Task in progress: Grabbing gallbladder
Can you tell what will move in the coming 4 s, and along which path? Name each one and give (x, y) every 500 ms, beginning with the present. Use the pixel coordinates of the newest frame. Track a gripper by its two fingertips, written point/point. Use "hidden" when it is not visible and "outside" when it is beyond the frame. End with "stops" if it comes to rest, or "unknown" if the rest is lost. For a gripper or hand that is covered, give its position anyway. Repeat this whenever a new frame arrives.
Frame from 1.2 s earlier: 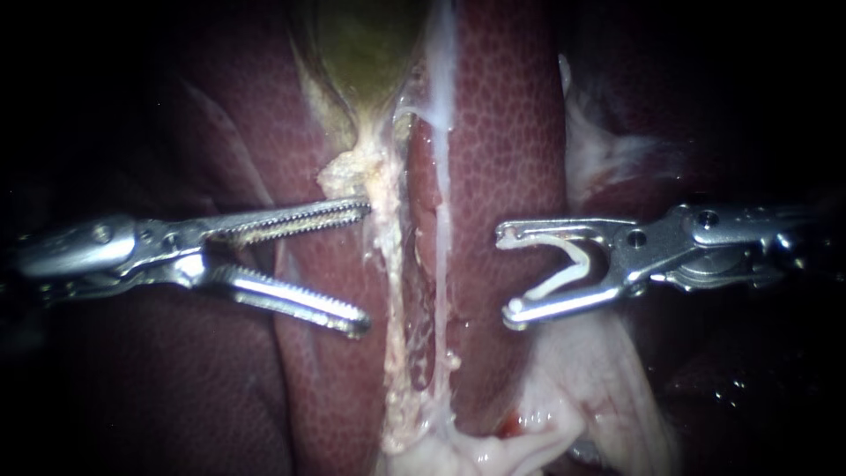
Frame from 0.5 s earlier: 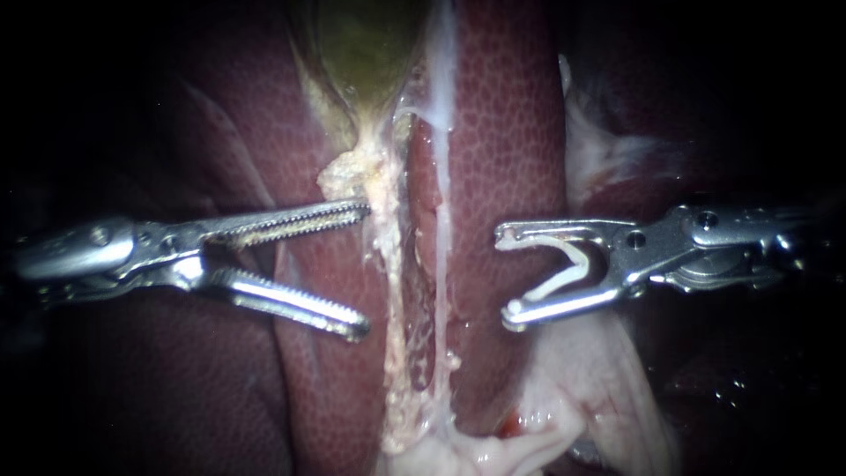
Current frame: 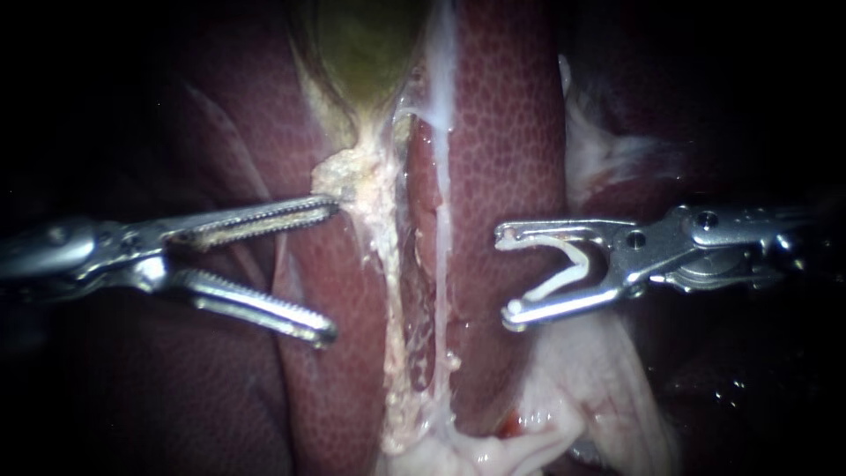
green gallbladder: (366, 66) (366, 66) (366, 66) (366, 66) (366, 68) (366, 70) (362, 70) (355, 68) (348, 66)
left gripper: (338, 205)/(332, 336) (307, 174)/(304, 304) (326, 158)/(321, 282) (351, 157)/(354, 263) (360, 166)/(367, 227) (366, 177)/(370, 190) (353, 175)/(356, 185) (318, 155)/(321, 165) (283, 136)/(286, 144)

